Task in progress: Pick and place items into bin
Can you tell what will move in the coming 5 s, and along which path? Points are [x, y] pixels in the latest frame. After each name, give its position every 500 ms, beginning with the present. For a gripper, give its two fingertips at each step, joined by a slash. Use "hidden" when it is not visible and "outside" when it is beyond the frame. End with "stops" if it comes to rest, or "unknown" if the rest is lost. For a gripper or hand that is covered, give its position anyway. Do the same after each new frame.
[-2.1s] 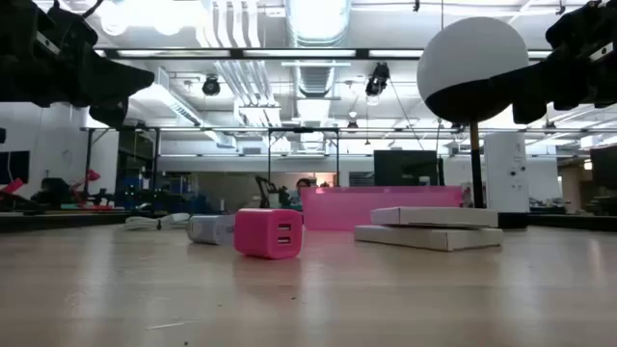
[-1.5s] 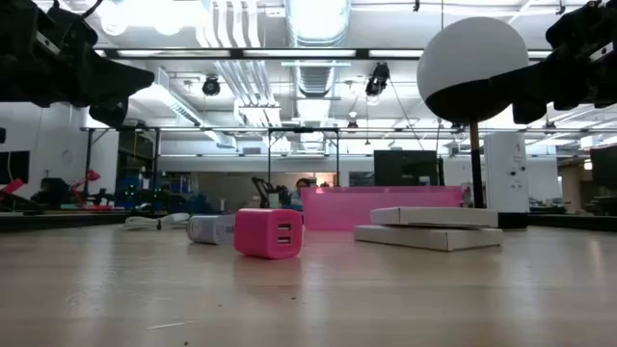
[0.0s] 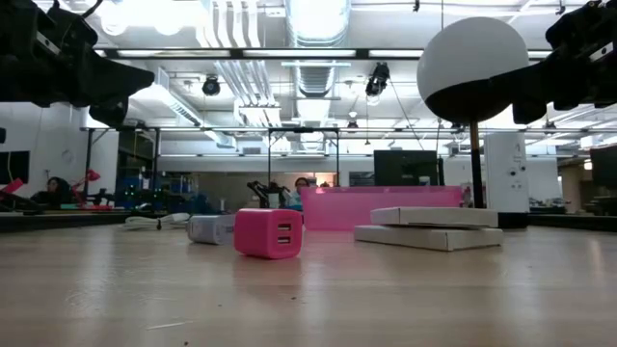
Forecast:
robot's left gripper: [151, 89]/[151, 89] [151, 89]/[151, 89] [151, 89]/[151, 89] [151, 87]/[151, 87] outside outside outside [212, 51]/[220, 35] [213, 85]/[226, 77] [185, 153]/[199, 150] [149, 192]/[162, 195]
robot's right gripper: [488, 84]/[488, 84] [488, 84]/[488, 84] [488, 84]/[488, 84] [488, 63]/[488, 63] outside [488, 21]/[488, 22] [473, 39]/[473, 39] [470, 44]/[470, 44] stops

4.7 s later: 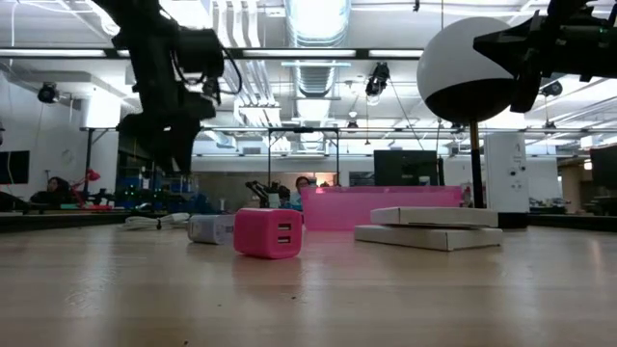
white coiled cable: [160, 222] [160, 222] [160, 222] [159, 221] [169, 203] [212, 135] [266, 58] [292, 40] [306, 24] stops
robot's left gripper: [169, 171]/[183, 170] [139, 204]/[151, 209] [131, 219]/[142, 226] [139, 223]/[142, 225] [150, 210]/[150, 210] [223, 130]/[223, 130] [259, 74]/[259, 74] [288, 60]/[288, 60] [304, 44]/[304, 44] stops
robot's right gripper: [471, 43]/[471, 43] [470, 44]/[470, 44] [470, 45]/[470, 45] [470, 44]/[470, 44] [471, 43]/[471, 43] [469, 38]/[467, 50] [445, 11]/[443, 36] outside/[397, 14] outside/[349, 14] outside/[315, 13] [296, 5]/[308, 20]

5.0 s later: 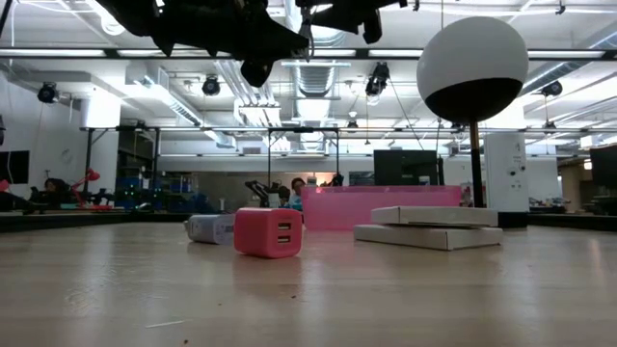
white coiled cable: [307, 25] [307, 25] [306, 25] [315, 39] [336, 67] [365, 104] [394, 140] [411, 162] [418, 171] [404, 180] hidden
robot's left gripper: [305, 46]/[305, 46] [305, 46]/[305, 45] [305, 46]/[305, 46] [305, 50]/[305, 43] [295, 44]/[294, 35] [290, 35]/[288, 26] [289, 38]/[287, 29] stops
robot's right gripper: [296, 5]/[308, 20] [298, 10]/[307, 22] [302, 15]/[303, 16] [306, 25]/[306, 26] [326, 62]/[326, 62] [355, 107]/[356, 107] [380, 135]/[380, 135] [398, 162]/[398, 162] [404, 172]/[405, 172] stops

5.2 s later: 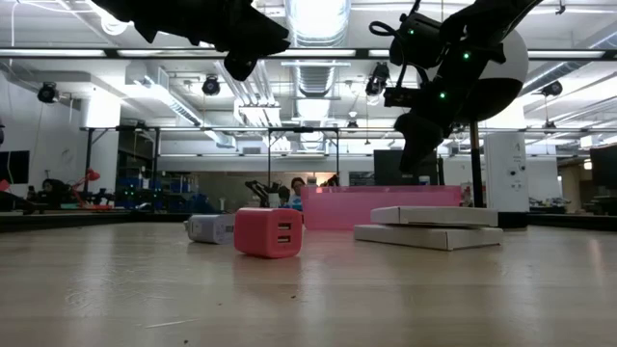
teal coiled cable: [224, 226] [224, 226] [224, 226] [224, 226] [223, 226] [217, 226] [201, 225] [211, 210] [254, 145] [272, 90] [273, 83]
robot's left gripper: [287, 45]/[286, 36] [258, 116]/[258, 112] [238, 176]/[234, 174] [233, 202]/[218, 206] [221, 221]/[203, 226] [217, 230]/[200, 235] [209, 233]/[205, 234] [224, 213]/[224, 213] [279, 132]/[279, 132] [278, 71]/[278, 71] [278, 77]/[278, 77]
robot's right gripper: [401, 171]/[403, 169] [398, 171]/[402, 170] [392, 162]/[395, 162] [390, 158]/[393, 159] [389, 158]/[393, 159] [390, 158]/[393, 159] [390, 158]/[393, 159] [390, 159]/[393, 159] [387, 158]/[391, 159] [330, 55]/[332, 60] [327, 39]/[333, 53]

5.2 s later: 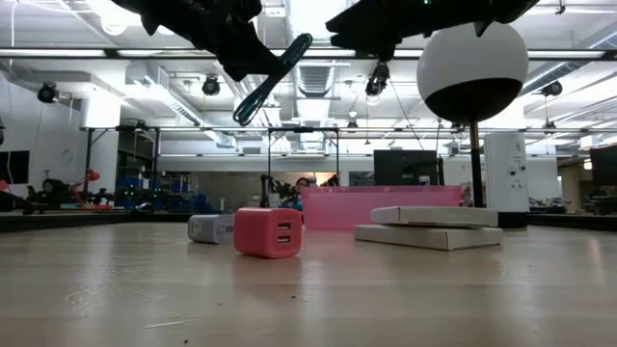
teal coiled cable: [273, 80] [280, 70] [288, 56] [292, 61] [295, 64] [296, 64] [296, 62] [304, 78] [317, 104] [332, 131] [347, 152]
robot's left gripper: [283, 71]/[283, 70] [288, 60]/[288, 60] [297, 45]/[297, 45] [304, 51]/[304, 51] [305, 51]/[305, 51] [306, 48]/[306, 48] [306, 49]/[306, 48] [305, 53]/[306, 48] [286, 59]/[287, 49] [275, 55]/[275, 45] [273, 59]/[273, 49]
robot's right gripper: [326, 28]/[329, 41] [324, 12]/[328, 28] [322, 8]/[327, 25] [312, 15]/[317, 34] [314, 20]/[319, 36] [314, 22]/[317, 30] [315, 26]/[316, 27] [317, 31]/[317, 31] [323, 63]/[324, 63] [338, 100]/[339, 100] [347, 117]/[348, 118]

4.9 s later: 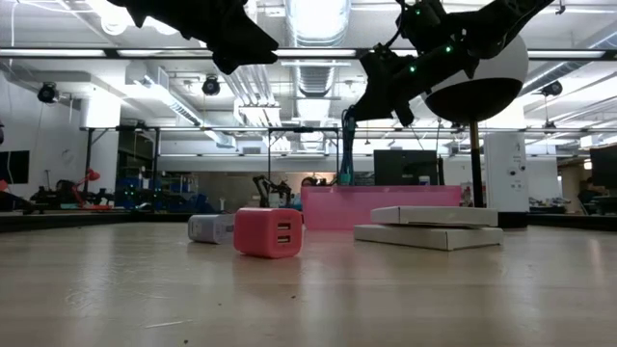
robot's left gripper: [274, 58]/[274, 48] [273, 60]/[273, 50] [273, 59]/[273, 50] [273, 61]/[273, 51] [266, 122]/[264, 116] [261, 186]/[255, 187] [267, 190]/[261, 196] [269, 201]/[261, 207] [273, 216]/[267, 225] [270, 221]/[266, 226] [266, 221]/[266, 221]
robot's right gripper: [347, 117]/[348, 118] [347, 116]/[348, 118] [345, 114]/[350, 120] [344, 113]/[350, 120] [339, 106]/[344, 116] [334, 92]/[337, 101] stops

